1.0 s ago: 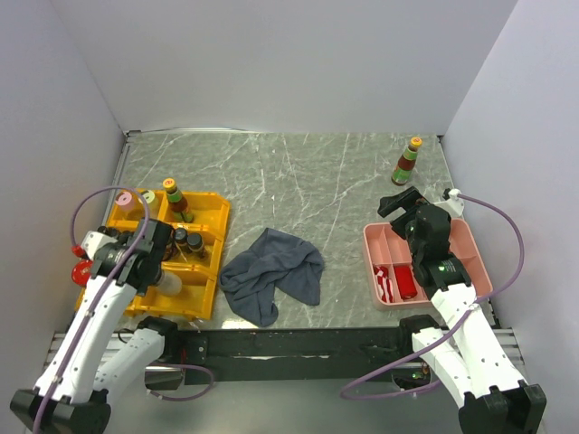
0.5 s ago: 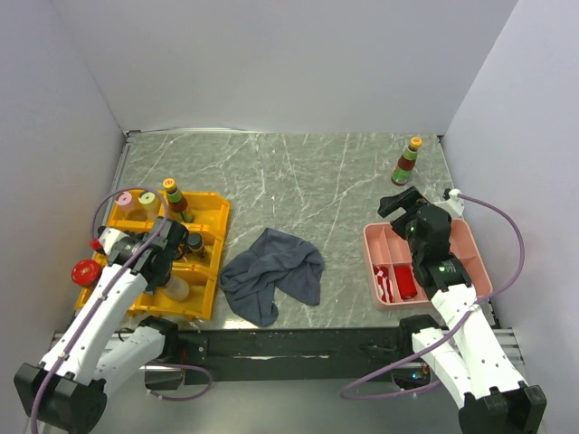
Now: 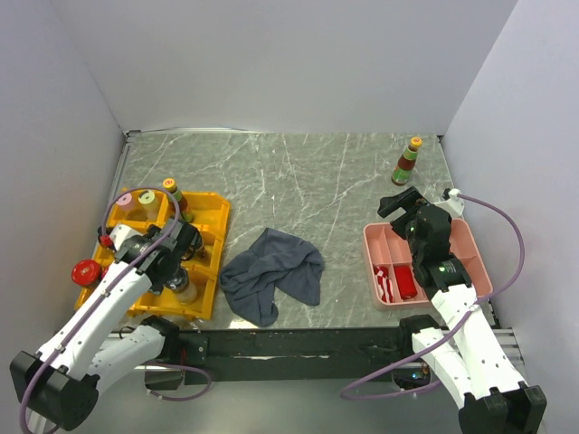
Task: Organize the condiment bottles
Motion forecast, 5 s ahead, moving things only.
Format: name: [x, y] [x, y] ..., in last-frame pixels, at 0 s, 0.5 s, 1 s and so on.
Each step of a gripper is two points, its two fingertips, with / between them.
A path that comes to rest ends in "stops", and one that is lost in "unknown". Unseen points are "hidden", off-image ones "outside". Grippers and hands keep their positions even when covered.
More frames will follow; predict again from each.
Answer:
yellow-capped sauce bottle with green label: [406, 162] [406, 162] [406, 162] [406, 162] [406, 162] [402, 162] [364, 167] [307, 190] [288, 202] stops
robot's left gripper: [156, 281]/[174, 251] [149, 236]/[172, 207] [234, 190]/[259, 185] [264, 205]/[284, 209] [267, 218]/[287, 226] [257, 212]/[279, 219] [239, 208]/[264, 212] [237, 207]/[262, 211] [236, 207]/[261, 210] [234, 206]/[259, 209] [238, 210]/[264, 210]
robot's right gripper: [384, 199]/[405, 218] [379, 200]/[401, 218] [378, 186]/[403, 203] [387, 150]/[416, 160] [404, 147]/[428, 156] [407, 143]/[419, 147] [360, 150]/[371, 151] [304, 172]/[315, 170] [278, 190]/[293, 184] [281, 180]/[313, 174] [315, 199]/[347, 203]

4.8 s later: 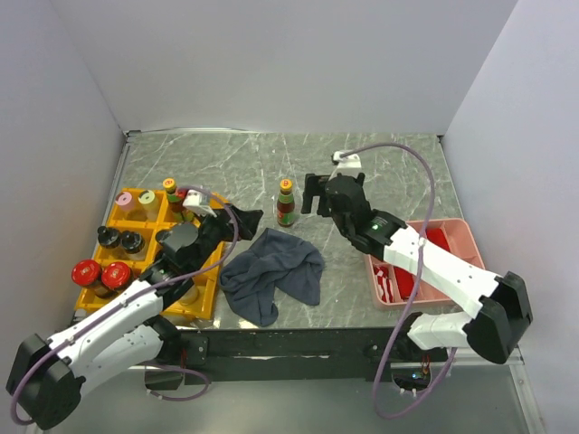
yellow-capped sauce bottle with green label: [286, 203] [286, 203] [286, 203] [286, 203] [278, 203] [261, 202] hidden hidden hidden hidden hidden
robot's left gripper: [235, 209]/[261, 210] [248, 195]/[276, 197] [276, 185]/[298, 189] [282, 185]/[292, 187] [277, 186]/[288, 188] [250, 175]/[262, 177] [198, 155]/[210, 153] [191, 178]/[203, 175] [187, 187]/[198, 184] [181, 190]/[200, 183] [179, 170]/[210, 159]
robot's right gripper: [305, 194]/[337, 193] [326, 213]/[356, 219] [326, 210]/[355, 216] [326, 209]/[355, 216] [325, 210]/[354, 217] [325, 210]/[354, 217] [324, 212]/[354, 218] [323, 212]/[353, 218] [323, 212]/[353, 218] [322, 212]/[352, 217] [313, 206]/[344, 210]

